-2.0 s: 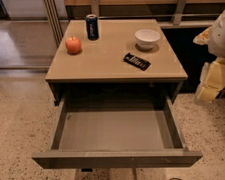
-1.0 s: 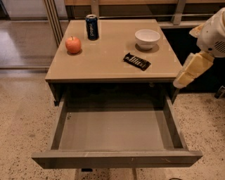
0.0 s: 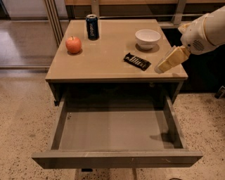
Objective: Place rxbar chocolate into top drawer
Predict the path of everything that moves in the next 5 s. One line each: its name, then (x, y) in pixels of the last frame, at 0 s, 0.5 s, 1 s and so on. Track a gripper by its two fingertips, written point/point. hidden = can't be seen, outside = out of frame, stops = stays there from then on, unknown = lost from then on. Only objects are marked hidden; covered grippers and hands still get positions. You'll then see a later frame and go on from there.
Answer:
robot gripper: (157, 71)/(179, 29) (151, 72)/(173, 34) (141, 71)/(164, 39) (134, 70)/(156, 44) (130, 71)/(151, 47) (127, 72)/(148, 49) (128, 71)/(148, 50) (128, 68)/(142, 56) (129, 66)/(137, 59) (128, 65)/(134, 59) (129, 66)/(133, 61)

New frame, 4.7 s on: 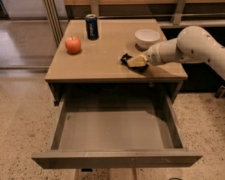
black rxbar chocolate bar: (134, 63) (135, 66) (135, 69) (139, 77) (139, 83) (137, 93) (136, 108) (135, 121) (133, 124) (130, 126) (127, 128)
robot gripper: (128, 64)/(132, 60) (130, 67)/(134, 61) (131, 71)/(135, 63) (136, 81)/(139, 69) (136, 88)/(138, 76) (135, 97)/(136, 85) (134, 113)/(134, 100) (133, 125)/(133, 112) (130, 128)/(130, 116) (127, 131)/(127, 118) (124, 132)/(124, 120)

